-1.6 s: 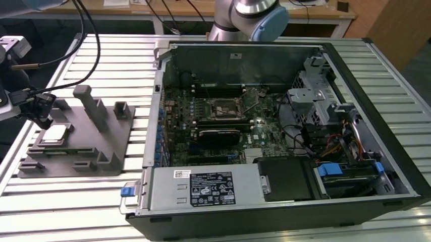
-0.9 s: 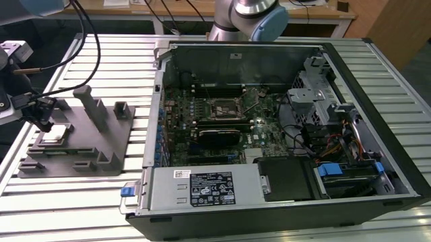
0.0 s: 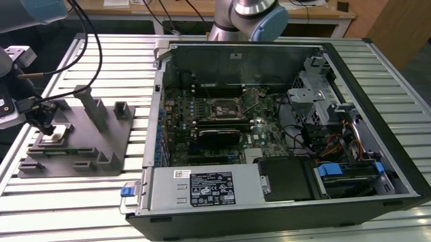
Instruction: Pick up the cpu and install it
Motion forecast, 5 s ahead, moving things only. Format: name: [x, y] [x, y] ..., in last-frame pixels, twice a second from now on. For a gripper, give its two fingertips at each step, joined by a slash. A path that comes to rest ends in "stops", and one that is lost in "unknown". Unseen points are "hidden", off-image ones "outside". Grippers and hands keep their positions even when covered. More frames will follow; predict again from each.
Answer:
gripper: [51, 131]/[51, 131] [52, 131]/[52, 131] [52, 131]/[52, 131] [52, 131]/[52, 131] [54, 131]/[51, 131] [58, 131]/[47, 131] [61, 131]/[43, 131] [63, 130]/[40, 130] [64, 132]/[42, 132] stops

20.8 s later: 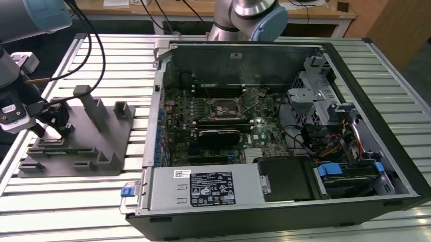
silver square CPU: [54, 132] [52, 130] [49, 128] [45, 123] [41, 118] [37, 113] [32, 108] [28, 102] [23, 96] [18, 90] [12, 84]
gripper: [65, 134]/[47, 134] [63, 131]/[44, 132] [60, 128]/[41, 129] [57, 124]/[38, 125] [54, 120]/[34, 121] [50, 115]/[29, 116] [46, 110]/[25, 111] [42, 104]/[20, 105] [38, 99]/[16, 100] [33, 93]/[11, 94] [28, 86]/[5, 88]

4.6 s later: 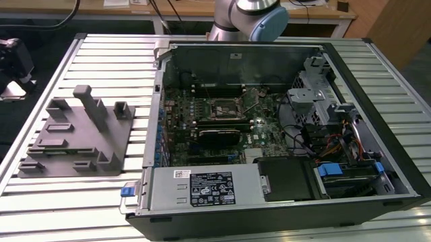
silver square CPU: [17, 89] [11, 83] [6, 76] [1, 70] [0, 65] [0, 63] [0, 63] [3, 62] [10, 62] [17, 62] [25, 62]
gripper: [32, 91]/[9, 93] [27, 85]/[4, 87] [22, 78]/outside [17, 71]/outside [12, 65]/outside [12, 63]/outside [12, 63]/outside [16, 63]/outside [21, 63]/outside [32, 63]/[7, 65] [39, 63]/[14, 65]

